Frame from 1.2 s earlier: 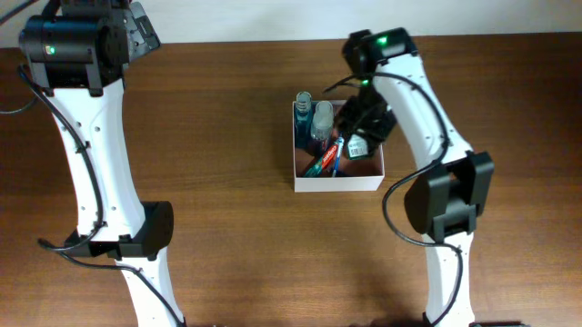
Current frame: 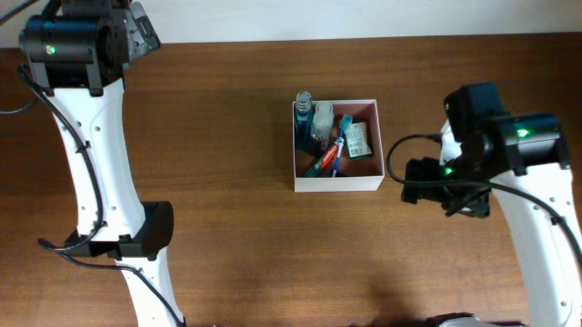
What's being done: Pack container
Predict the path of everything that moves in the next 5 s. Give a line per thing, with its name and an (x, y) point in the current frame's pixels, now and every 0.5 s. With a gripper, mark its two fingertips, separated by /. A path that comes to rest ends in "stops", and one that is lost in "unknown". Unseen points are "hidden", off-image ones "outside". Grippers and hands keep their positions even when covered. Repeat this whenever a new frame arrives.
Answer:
robot's right gripper: (403, 197)/(448, 207) (390, 215)/(438, 233) (387, 214)/(434, 233) (369, 188)/(414, 198) (379, 207)/(422, 197) (385, 208)/(431, 190) (390, 209)/(438, 191) (400, 203)/(447, 194) stops

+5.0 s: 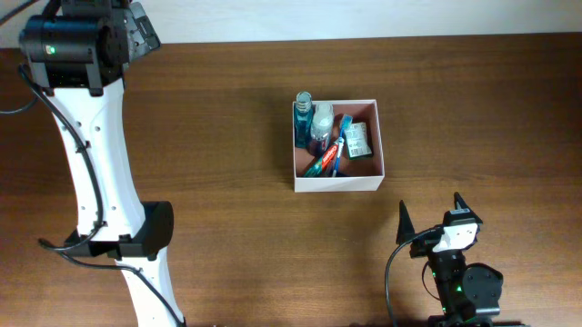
robot's left gripper: (76, 60)/(133, 37) (76, 60)/(133, 37) (75, 93)/(134, 73) (48, 151)/(115, 121) (139, 154)/(191, 148) (170, 196)/(217, 204) (161, 200)/(210, 207) (162, 205)/(210, 211) stops

